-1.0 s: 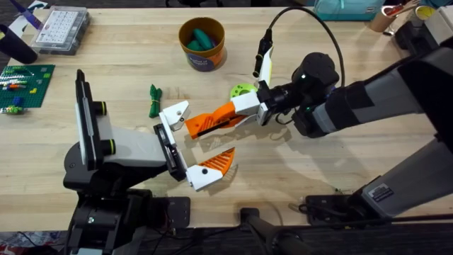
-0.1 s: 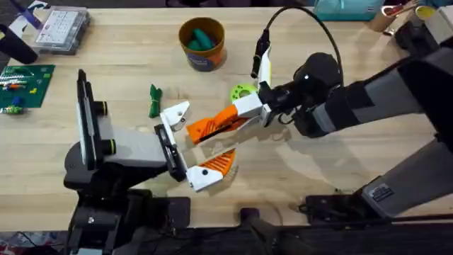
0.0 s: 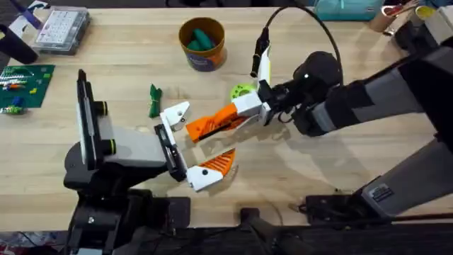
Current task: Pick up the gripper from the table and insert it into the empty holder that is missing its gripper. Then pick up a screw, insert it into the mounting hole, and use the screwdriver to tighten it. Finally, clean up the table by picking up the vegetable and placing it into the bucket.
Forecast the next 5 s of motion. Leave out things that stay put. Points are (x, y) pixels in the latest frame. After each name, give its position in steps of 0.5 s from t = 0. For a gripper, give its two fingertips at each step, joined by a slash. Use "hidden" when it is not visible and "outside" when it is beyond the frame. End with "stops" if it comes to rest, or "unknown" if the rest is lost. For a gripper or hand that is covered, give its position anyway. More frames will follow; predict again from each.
orange ribbed gripper finger: (204, 127) (201, 123) (201, 122) (199, 120) (196, 116) (195, 115) stops
robot's right gripper: (217, 123)/(217, 123) (215, 118)/(215, 118) (214, 117)/(214, 117) (213, 114)/(213, 114) (208, 113)/(208, 113) (206, 109)/(206, 109) (199, 112)/(199, 112) stops

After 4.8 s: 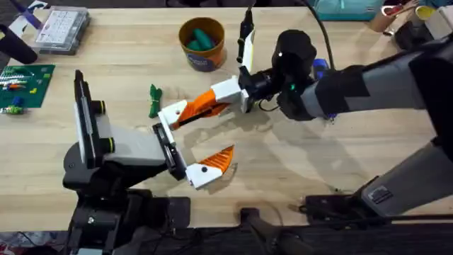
robot's right gripper: (197, 109)/(197, 109) (197, 109)/(197, 109) (194, 104)/(198, 114) (192, 100)/(198, 117) (192, 100)/(198, 117) (196, 102)/(200, 117) (200, 99)/(204, 114) (230, 78)/(227, 94) (229, 36)/(234, 57) (253, 21)/(273, 37) (278, 76)/(311, 70)

